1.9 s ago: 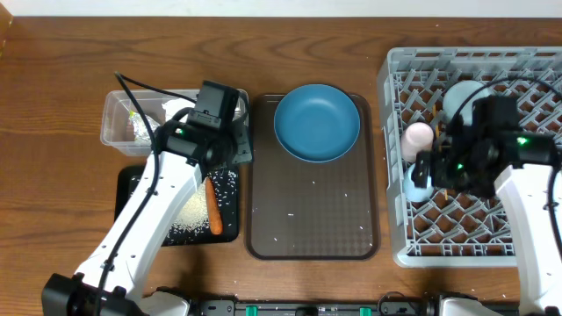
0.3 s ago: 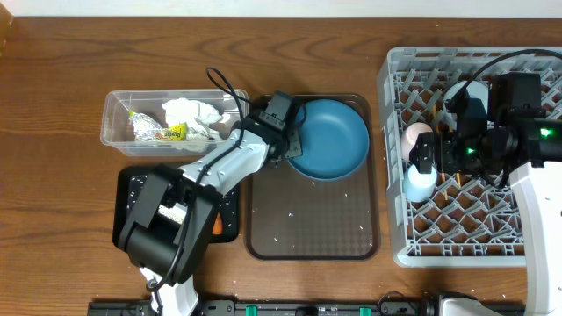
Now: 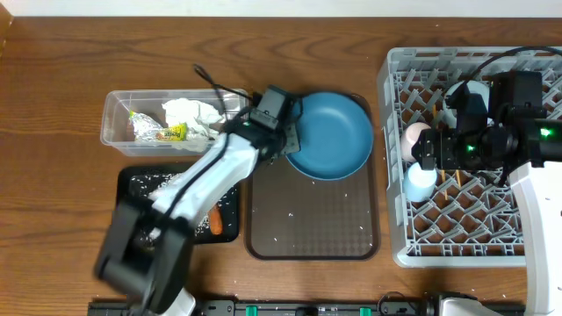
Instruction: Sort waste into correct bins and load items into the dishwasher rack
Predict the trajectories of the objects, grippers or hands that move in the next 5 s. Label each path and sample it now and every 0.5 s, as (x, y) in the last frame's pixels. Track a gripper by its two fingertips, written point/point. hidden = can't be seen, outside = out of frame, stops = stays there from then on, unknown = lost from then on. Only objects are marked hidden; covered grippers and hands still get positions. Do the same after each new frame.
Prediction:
large blue plate: (328, 135) (351, 145) (351, 147) (403, 122) (454, 97) (546, 83) hidden hidden hidden hidden (536, 160)
robot's left gripper: (282, 137)/(283, 137) (300, 142)/(301, 142) (298, 143)/(299, 143) (295, 144)/(300, 144) (260, 132)/(289, 126) (239, 130)/(280, 120) stops
robot's right gripper: (413, 150)/(453, 150) (378, 139)/(415, 132) (383, 137)/(402, 134) (395, 137)/(395, 137) (448, 110)/(448, 110) outside outside outside outside (560, 120)/outside (478, 113)/(508, 102)

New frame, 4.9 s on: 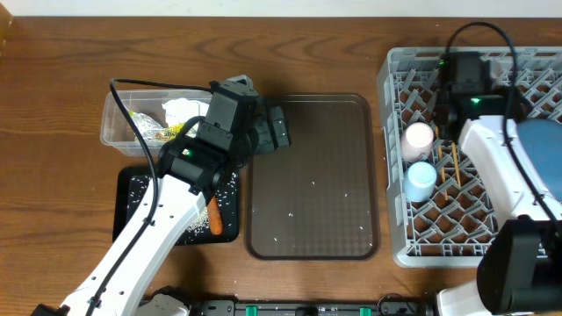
robot's left gripper: (238, 130)/(281, 119) (238, 130)/(281, 119) (238, 130)/(281, 119) (238, 130)/(281, 119) (238, 130)/(281, 119) (238, 130)/(281, 119) (238, 130)/(281, 119) (238, 130)/(281, 119) (238, 130)/(281, 119) (216, 132)/(262, 120) (128, 215)/(171, 204)
robot's right gripper: (497, 115)/(525, 106) (411, 100)/(462, 90) (406, 97)/(462, 87) (408, 101)/(464, 91) (481, 153)/outside (444, 174)/(509, 171) (412, 175)/(461, 173) (407, 181)/(456, 178) stops

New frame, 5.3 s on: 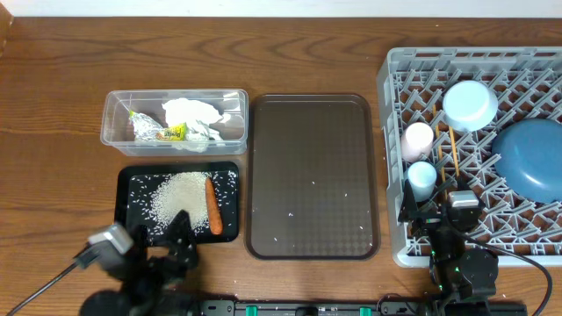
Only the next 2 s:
robot's left gripper: (144, 224)/(183, 209) (164, 179)/(197, 170) (172, 184)/(207, 175) (170, 183)/(210, 178) (170, 182)/(210, 178)

